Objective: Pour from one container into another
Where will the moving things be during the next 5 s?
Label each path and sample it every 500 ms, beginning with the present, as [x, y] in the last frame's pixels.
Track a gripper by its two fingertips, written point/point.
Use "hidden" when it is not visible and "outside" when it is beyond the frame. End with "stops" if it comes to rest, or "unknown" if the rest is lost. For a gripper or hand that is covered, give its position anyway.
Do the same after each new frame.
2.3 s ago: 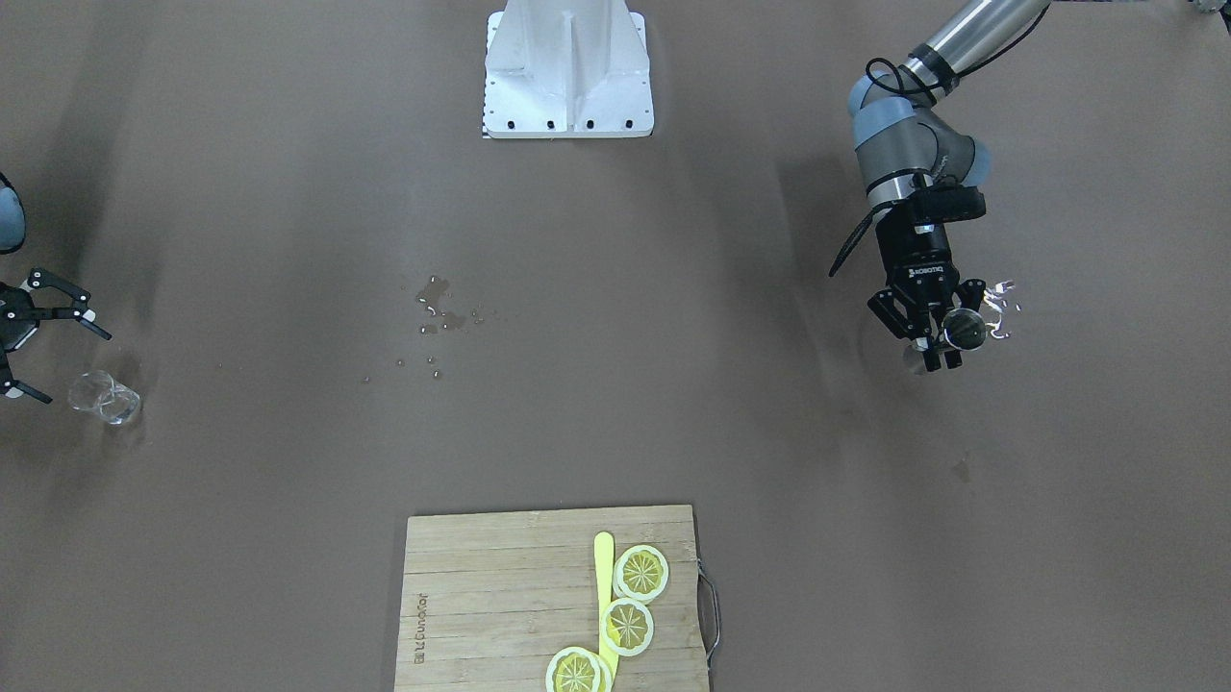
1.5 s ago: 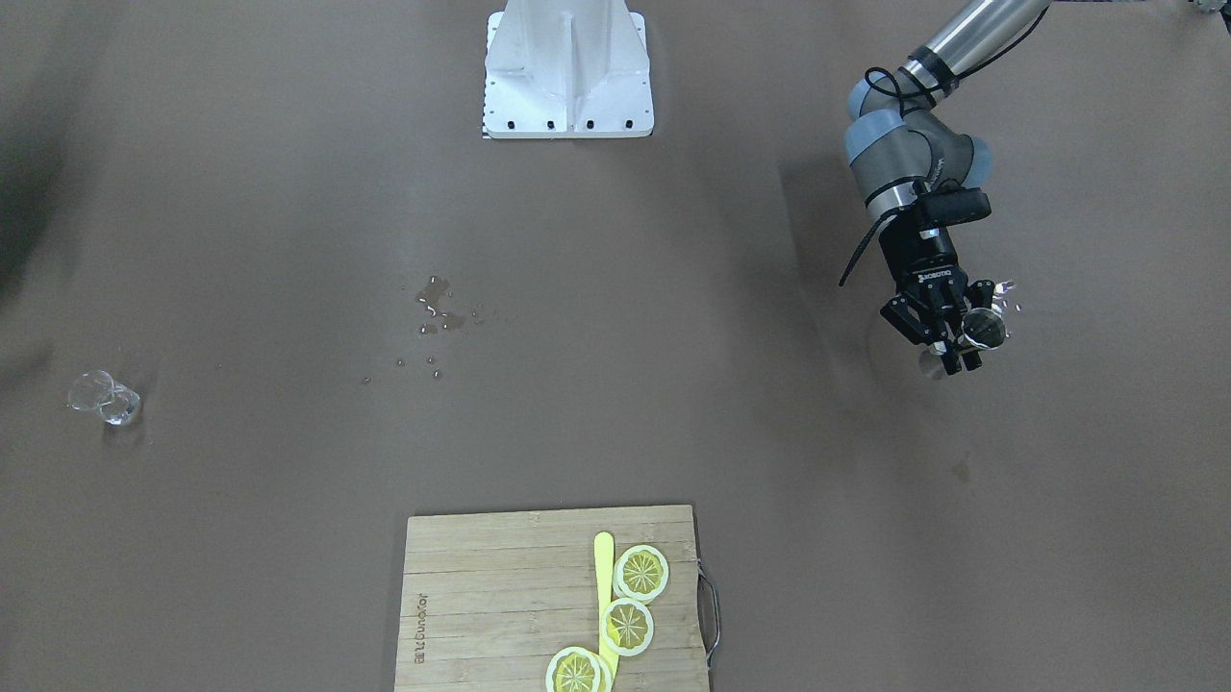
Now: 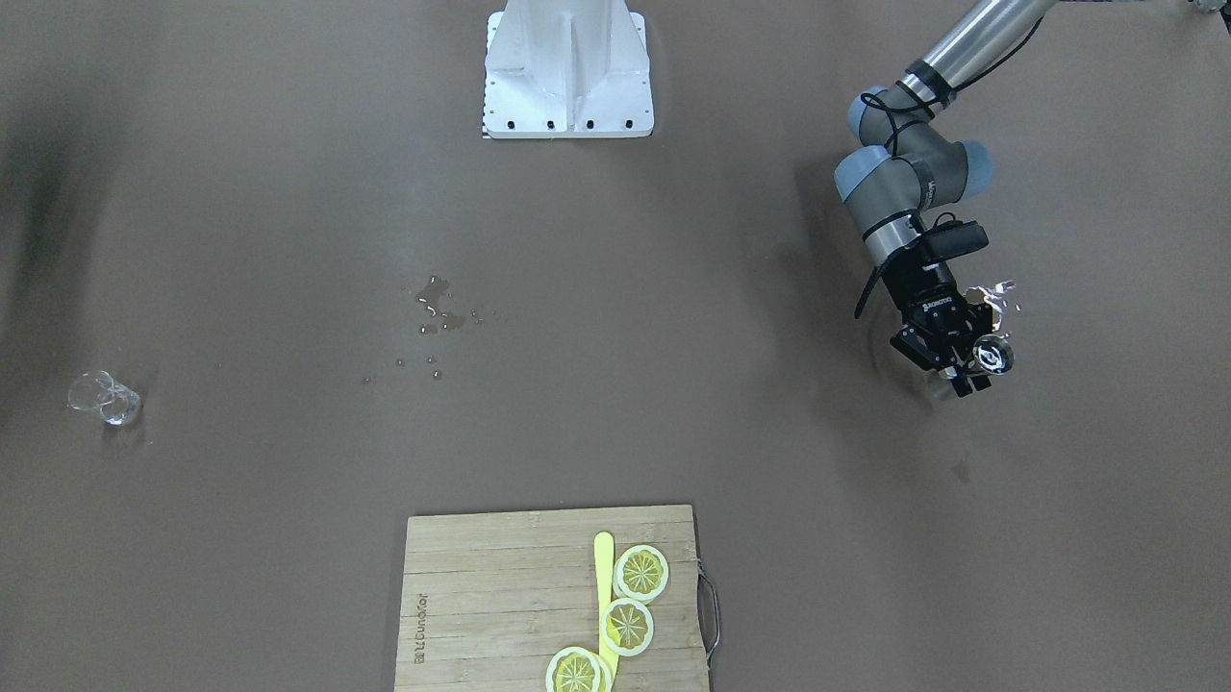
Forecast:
robot's left gripper: [983, 389]/[969, 394] [988, 388]/[961, 398] [991, 385]/[954, 399] [1003, 376]/[944, 399] [1005, 374]/[946, 396] [1014, 362]/[953, 384] [1036, 341]/[975, 363] [1040, 321]/[974, 342] [1011, 302]/[940, 318] [983, 293]/[907, 303] [948, 298]/[872, 291]

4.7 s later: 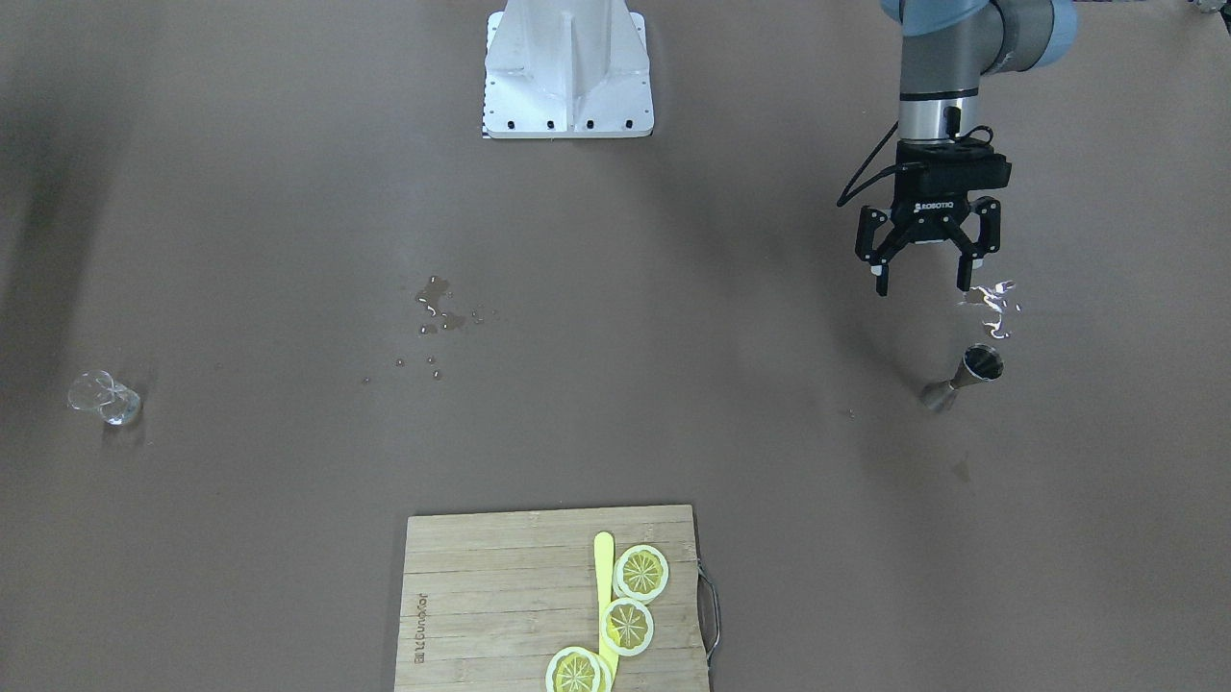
robot's left gripper: [964, 292]/[889, 297] [960, 302]/[882, 291] [1104, 297]/[1014, 276] outside/[1178, 252] outside outside outside outside stops

